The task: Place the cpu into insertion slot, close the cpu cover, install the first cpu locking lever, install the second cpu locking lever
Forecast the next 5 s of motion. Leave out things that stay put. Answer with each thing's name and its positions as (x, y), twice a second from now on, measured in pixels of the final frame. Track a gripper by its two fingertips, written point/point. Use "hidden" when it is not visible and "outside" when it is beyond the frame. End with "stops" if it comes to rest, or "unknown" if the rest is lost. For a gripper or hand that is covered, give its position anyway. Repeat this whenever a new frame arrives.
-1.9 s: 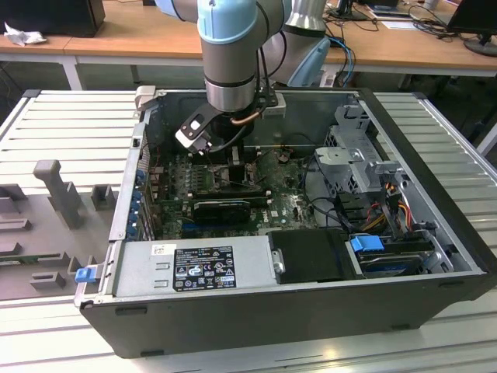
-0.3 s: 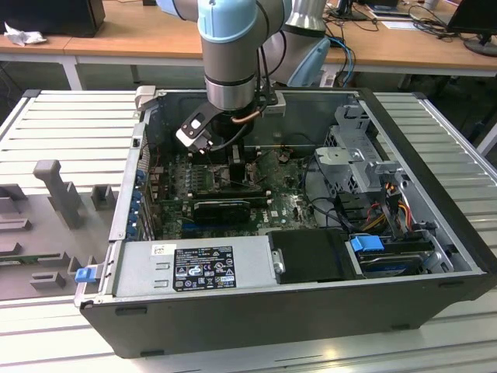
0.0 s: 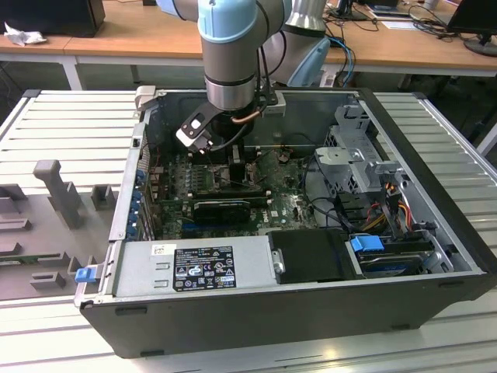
gripper: (237, 187)/(234, 169) (237, 184)/(234, 166) (237, 183)/(235, 171) (236, 177)/(236, 175) (236, 175)/(236, 174) (241, 173)/(241, 173) (241, 171)/(241, 171) (241, 170)/(241, 169) (241, 167)/(241, 167) stops

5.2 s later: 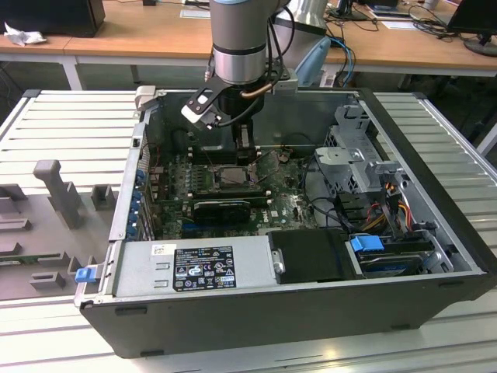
gripper: (243, 166)/(243, 166) (243, 166)/(243, 166) (243, 164)/(243, 164) (244, 162)/(244, 162) (244, 161)/(244, 161) (244, 160)/(244, 160) (244, 158)/(244, 158) (245, 157)/(245, 157) (249, 156)/(249, 156) (250, 155)/(250, 155) (253, 156)/(253, 156)

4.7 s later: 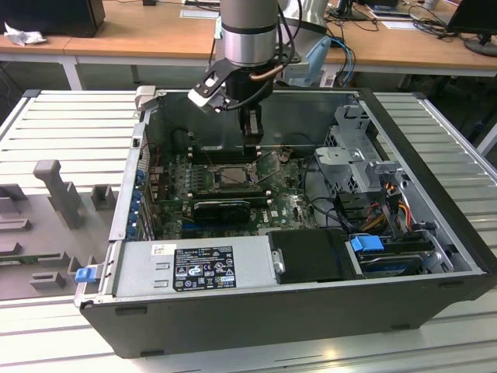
gripper: (250, 155)/(250, 155) (255, 156)/(255, 156) (260, 157)/(260, 156) (263, 156)/(263, 156) (266, 157)/(266, 156) (276, 158)/(276, 158) (287, 159)/(287, 159) (289, 163)/(289, 163) (284, 163)/(284, 163) stops

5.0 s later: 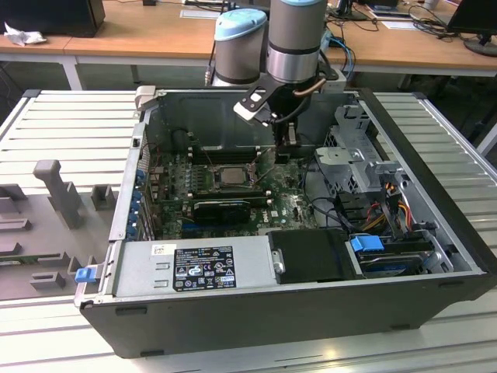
metal cpu socket cover: (262, 165) (258, 164) (254, 163) (244, 169) (234, 176) stops
gripper: (281, 163)/(281, 163) (277, 163)/(276, 163) (266, 163)/(266, 163) (254, 164)/(254, 164) (248, 167)/(248, 167) (236, 172)/(236, 172) (234, 173)/(234, 172) (233, 173)/(233, 172) (233, 170)/(233, 170) stops

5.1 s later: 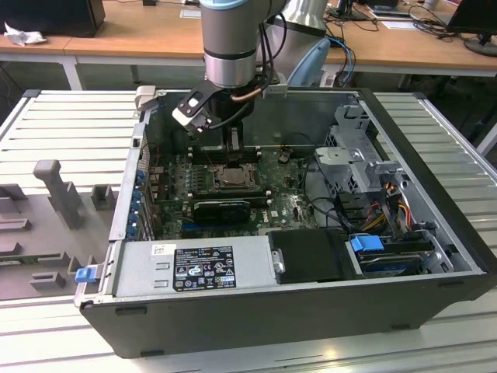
gripper: (233, 168)/(233, 167) (234, 162)/(233, 162) (234, 158)/(234, 157) (234, 156)/(234, 156) (234, 155)/(234, 155) (234, 155)/(234, 155) (234, 153)/(234, 153) stops

